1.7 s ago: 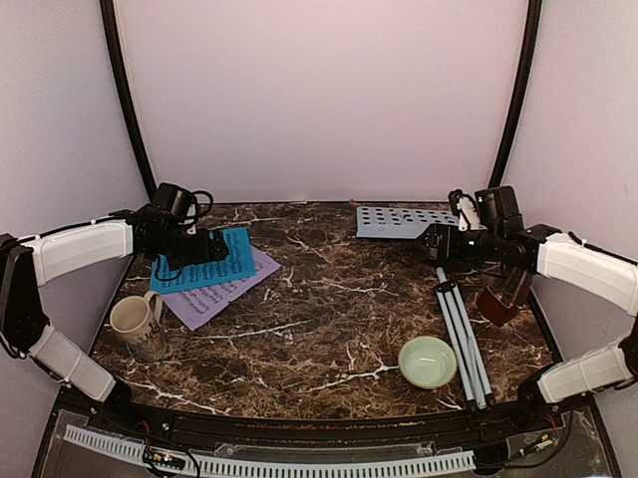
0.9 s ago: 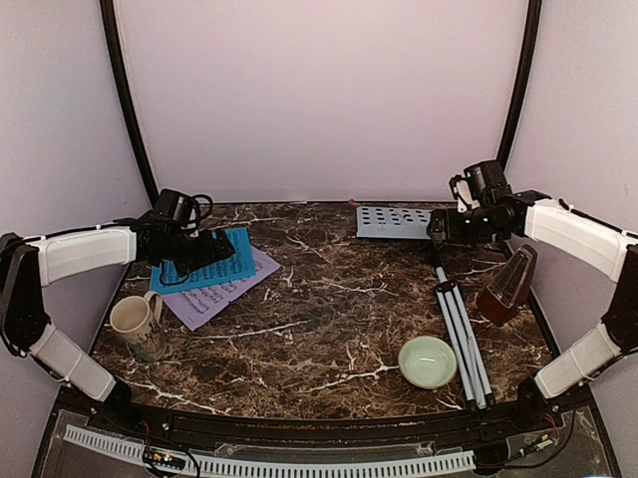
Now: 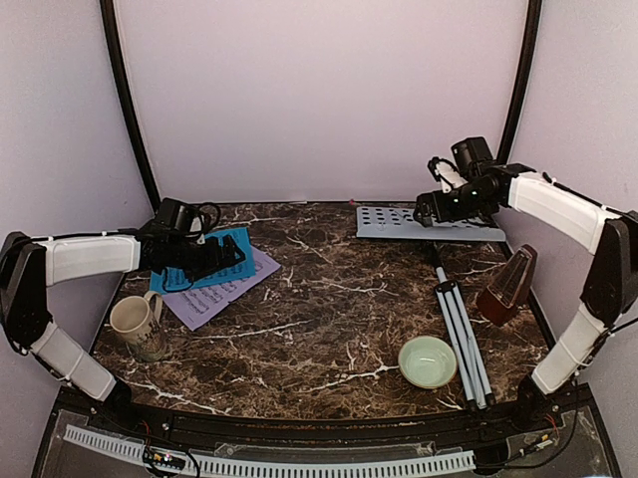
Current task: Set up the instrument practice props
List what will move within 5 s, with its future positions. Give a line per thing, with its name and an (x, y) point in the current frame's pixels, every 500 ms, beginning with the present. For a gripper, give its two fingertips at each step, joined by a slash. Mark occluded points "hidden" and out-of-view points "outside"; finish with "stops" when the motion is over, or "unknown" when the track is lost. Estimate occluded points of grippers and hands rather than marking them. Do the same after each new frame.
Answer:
white music stand: (442, 279) (442, 279) (441, 279) (440, 279) (439, 280) (441, 277) (448, 260) (449, 222) (436, 178) (409, 153) (379, 159)
robot's left gripper: (215, 269)/(244, 257) (221, 266)/(249, 255) (220, 266)/(248, 255) (219, 266)/(248, 254) (218, 266)/(247, 255) (218, 266)/(247, 255) (217, 257)/(245, 246) (214, 244)/(242, 233) (223, 197)/(245, 186) (243, 121)/(247, 97) (282, 117)/(287, 92)
robot's right gripper: (416, 218)/(448, 213) (426, 271)/(453, 269) (433, 269)/(453, 269) (434, 274)/(450, 274) (436, 273)/(442, 273) (437, 269)/(444, 269) (447, 246)/(453, 246) (450, 214)/(456, 213) (443, 176)/(450, 176) (421, 160)/(427, 158) (388, 174)/(395, 170)

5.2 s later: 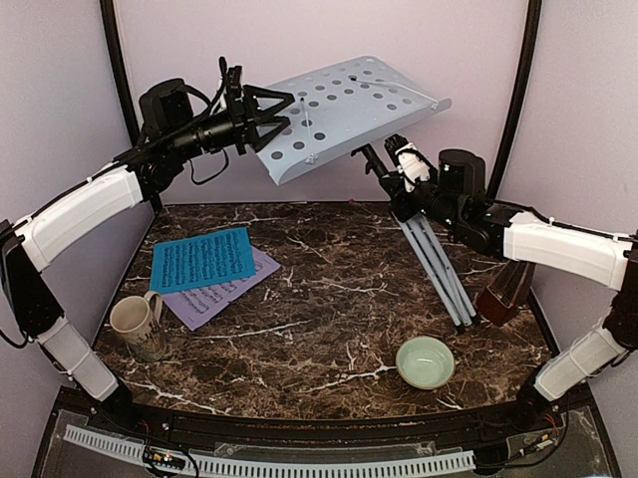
white music stand: (370, 162) (366, 148) (361, 138) (350, 126) (351, 117) (352, 117) (354, 115) (358, 116) (357, 115) stops
robot's left gripper: (287, 120)/(291, 99) (226, 123)/(234, 98) (260, 133)/(264, 111) (277, 98)/(278, 91) (278, 87)/(278, 86) (278, 89)/(279, 89) (285, 79)/(285, 78) (287, 76)/(287, 75) (287, 76)/(288, 75) (286, 75)/(287, 75) (270, 52)/(273, 43)
robot's right gripper: (382, 179)/(388, 175) (385, 166)/(391, 162) (384, 159)/(391, 155) (371, 154)/(378, 150) (366, 149)/(378, 143) (365, 142)/(398, 129) (383, 180)/(407, 171) (381, 203)/(398, 197) (380, 205)/(391, 201) (375, 197)/(380, 195) (378, 196)/(381, 194)

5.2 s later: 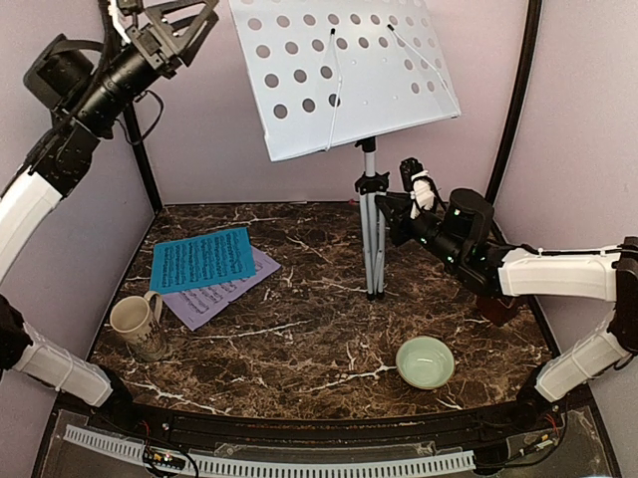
white music stand: (351, 116) (368, 113) (355, 110) (350, 109) (355, 109) (353, 113) (345, 117) (345, 112) (336, 112) (328, 116) (325, 116)
robot's left gripper: (215, 15)/outside (194, 138)/(209, 128) (303, 211)/(319, 216) (343, 218)/(359, 224) (364, 213)/(369, 216) (360, 217)/(365, 220) (348, 219)/(352, 224) (332, 212)/(335, 217) (328, 218)/(330, 221) (325, 223)/(327, 227) (306, 215)/(309, 218)
robot's right gripper: (378, 197)/(382, 196) (382, 195)/(386, 194) (374, 192)/(377, 191) (368, 194)/(371, 192) (371, 193)/(375, 191) (373, 196)/(377, 195) (364, 202)/(367, 200) (356, 197)/(359, 195) (349, 201)/(352, 199) (344, 207)/(349, 204) (352, 212)/(371, 200)

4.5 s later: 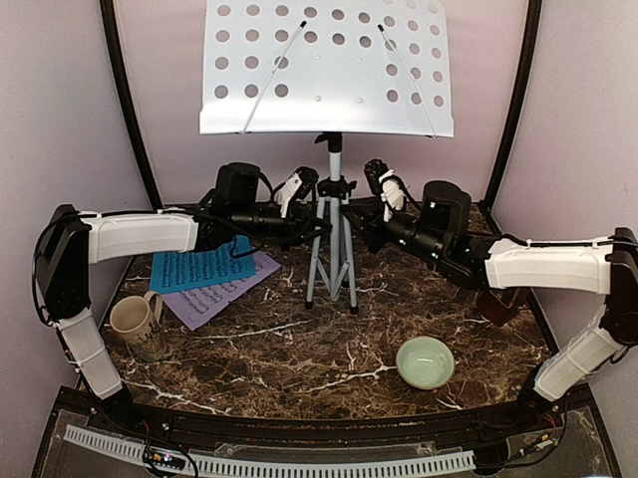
robot's left gripper: (324, 223)/(327, 226) (307, 215)/(310, 218) (314, 219)/(317, 222) (316, 220)/(319, 224) (315, 222)/(318, 227) (312, 216)/(314, 221) (311, 222)/(313, 226) (308, 226)/(310, 231) (266, 229)/(279, 245) (288, 264)/(298, 283) (307, 279)/(310, 285)
robot's right gripper: (344, 207)/(349, 203) (352, 214)/(371, 202) (325, 240)/(347, 224) (331, 231)/(333, 230) (343, 238)/(347, 235) (347, 236)/(350, 233) (345, 239)/(348, 237) (341, 244)/(344, 242) (345, 244)/(348, 241) (346, 244)/(349, 242) (348, 249)/(356, 243)

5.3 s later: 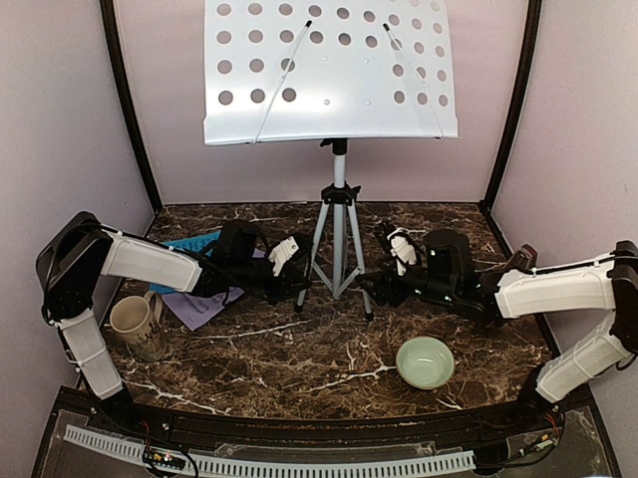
white music stand: (332, 122) (332, 122) (337, 122) (348, 122) (348, 124) (356, 118) (355, 116) (351, 116) (348, 112) (355, 102) (349, 106)
robot's left gripper: (308, 280)/(310, 284) (309, 280)/(311, 284) (308, 280)/(310, 284) (294, 288)/(297, 292) (289, 293)/(292, 297) (307, 275)/(310, 279) (304, 254)/(308, 257) (289, 276)/(292, 279) (289, 271)/(292, 274) (296, 250)/(299, 253) (285, 266)/(288, 269)
robot's right gripper: (357, 279)/(376, 264) (350, 292)/(363, 281) (361, 287)/(363, 285) (377, 298)/(379, 296) (386, 303)/(389, 300) (391, 287)/(395, 285) (386, 261)/(389, 259) (397, 289)/(400, 287) (392, 283)/(396, 281) (396, 260)/(400, 259) (399, 275)/(403, 273)

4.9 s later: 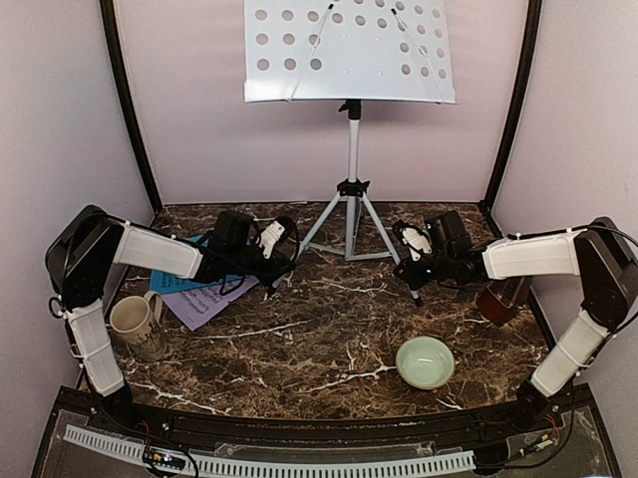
white music stand: (350, 106) (347, 107) (345, 108) (345, 108) (345, 114) (367, 111) (364, 109) (367, 114) (364, 122) (373, 121) (381, 118)
robot's left gripper: (287, 265)/(290, 268) (281, 272)/(284, 275) (282, 275)/(296, 288) (302, 226)/(316, 238) (309, 250)/(312, 253) (326, 237)/(329, 240) (318, 216)/(320, 220) (316, 218)/(319, 222) (311, 231)/(314, 236) (317, 227)/(320, 231) (328, 230)/(331, 234)
robot's right gripper: (400, 274)/(404, 272) (398, 276)/(402, 274) (398, 278)/(419, 269) (368, 230)/(385, 221) (367, 244)/(370, 242) (377, 239)/(381, 237) (361, 226)/(365, 226) (354, 236)/(358, 236) (354, 250)/(359, 250) (363, 241)/(368, 240) (379, 243)/(383, 242)

